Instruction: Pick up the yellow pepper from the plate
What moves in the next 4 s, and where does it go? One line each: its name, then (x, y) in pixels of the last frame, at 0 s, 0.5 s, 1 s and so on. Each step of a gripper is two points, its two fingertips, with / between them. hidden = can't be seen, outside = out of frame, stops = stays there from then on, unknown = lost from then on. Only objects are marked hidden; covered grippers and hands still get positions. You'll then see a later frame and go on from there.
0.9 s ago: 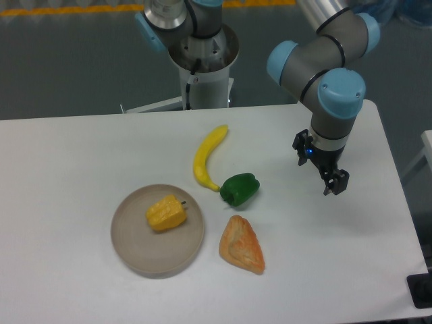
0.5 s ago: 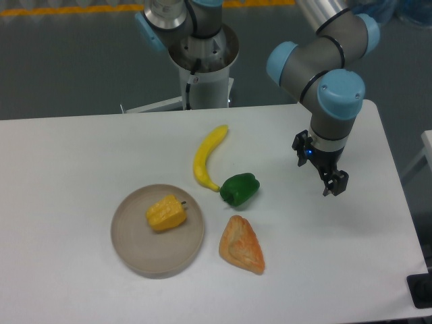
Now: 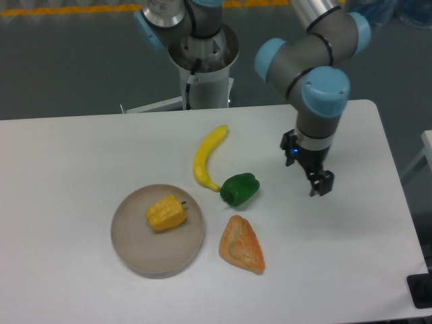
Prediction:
yellow bell pepper: (166, 213) (166, 213) (166, 213) (166, 213) (166, 213) (170, 214) (219, 213) (258, 202) (291, 189)
gripper: (313, 192)/(291, 164) (268, 198)/(242, 172) (204, 205)/(180, 179) (178, 217)/(156, 192) (172, 223)/(150, 198) (168, 218)/(164, 213) (227, 216)/(221, 212) (283, 191)/(277, 187) (306, 184)/(300, 179)

